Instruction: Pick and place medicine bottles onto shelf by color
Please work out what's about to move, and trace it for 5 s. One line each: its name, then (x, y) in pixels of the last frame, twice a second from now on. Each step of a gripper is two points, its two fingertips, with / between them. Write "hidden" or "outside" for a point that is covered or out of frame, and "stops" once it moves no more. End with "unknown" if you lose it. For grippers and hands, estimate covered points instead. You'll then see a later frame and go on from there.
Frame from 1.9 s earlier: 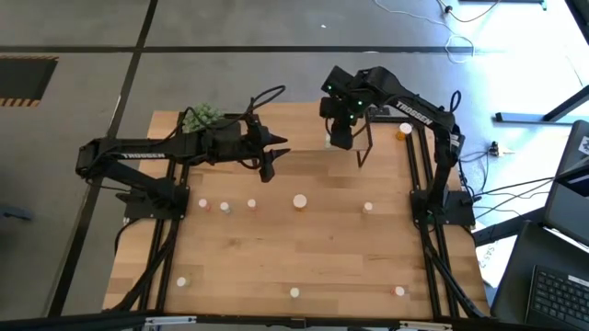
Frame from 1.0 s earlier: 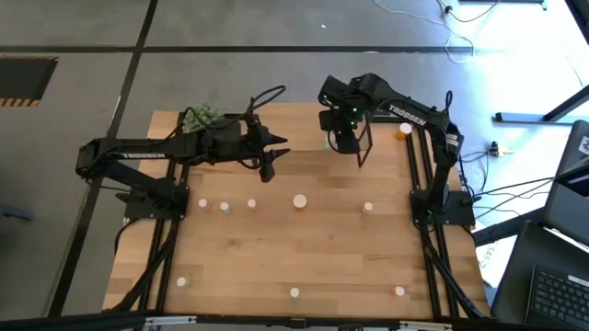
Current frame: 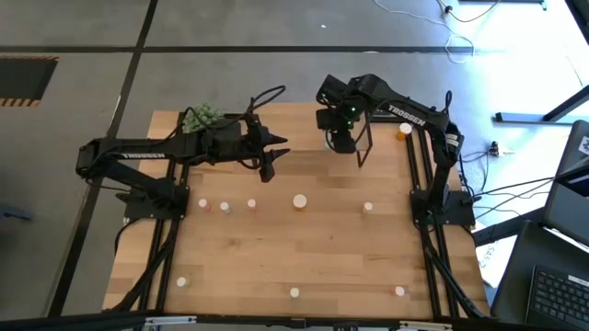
green bottle with white cap: (329, 141) (329, 140) (329, 139) (328, 132) (334, 116) (337, 109) stops
robot's right gripper: (331, 142)/(330, 133) (330, 143)/(329, 135) (329, 142)/(328, 136) (326, 137)/(326, 130) (332, 118)/(333, 111) (334, 113)/(336, 106) (335, 112)/(337, 106) (334, 112)/(336, 105) (334, 112)/(336, 105) (332, 108)/(335, 100) (339, 99)/(343, 89)

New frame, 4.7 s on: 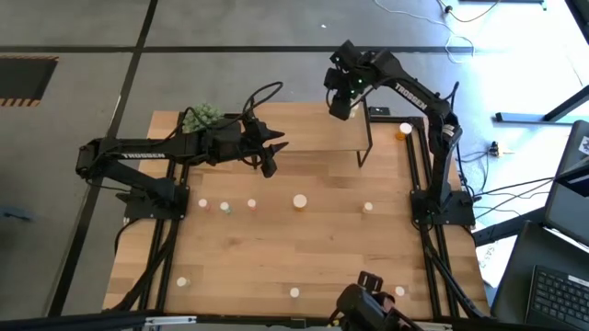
robot's left gripper: (285, 134)/(289, 142) (281, 140)/(284, 148) (257, 178)/(258, 186) (249, 196)/(249, 204) (250, 197)/(250, 205) (249, 196)/(250, 204) (249, 198)/(250, 206) (249, 197)/(250, 205) (249, 193)/(251, 203) (248, 188)/(252, 204) (252, 195)/(253, 211)
robot's right gripper: (334, 104)/(337, 95) (337, 108)/(339, 98) (341, 137)/(340, 126) (340, 153)/(337, 141) (338, 153)/(335, 141) stops

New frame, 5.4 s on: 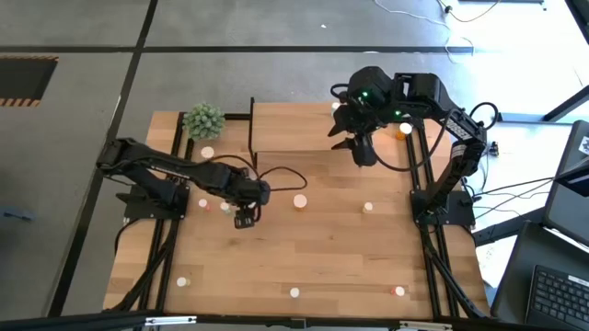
robot's left gripper: (251, 195)/(252, 211) (252, 195)/(253, 211) (252, 196)/(253, 212) (254, 196)/(255, 211) (253, 196)/(255, 211) (254, 198)/(256, 212) (252, 199)/(255, 212) (254, 200)/(256, 210) (254, 202)/(256, 208) (254, 205)/(255, 211) (262, 201)/(263, 207)
robot's right gripper: (332, 149)/(329, 137) (329, 147)/(326, 135) (332, 159)/(326, 147) stops

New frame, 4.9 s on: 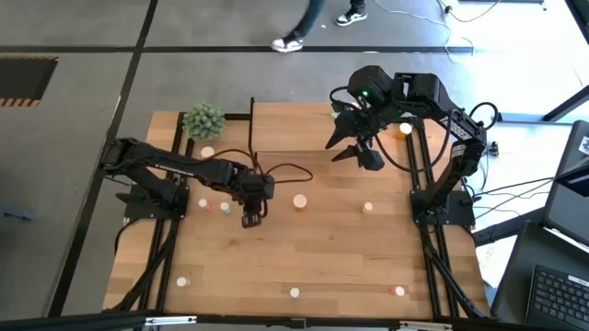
robot's left gripper: (261, 202)/(262, 208) (267, 184)/(267, 190) (269, 152)/(270, 159) (260, 119)/(262, 125) (259, 108)/(261, 114) stops
robot's right gripper: (332, 161)/(326, 150) (332, 161)/(326, 149) (332, 161)/(326, 149) (332, 161)/(326, 149) (331, 160)/(326, 149) (327, 151)/(323, 139) stops

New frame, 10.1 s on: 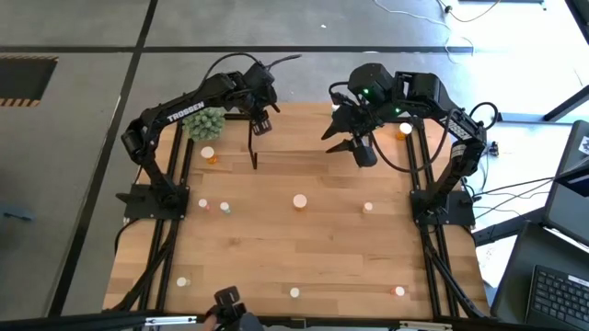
robot's left gripper: (263, 108)/(266, 115) (263, 109)/(266, 116) (263, 108)/(266, 116) (262, 112)/(265, 119) (259, 109)/(263, 116) (258, 107)/(262, 115) (259, 107)/(263, 114) (261, 91)/(265, 99) (253, 116)/(256, 124) (260, 136)/(261, 139) (260, 129)/(260, 129)

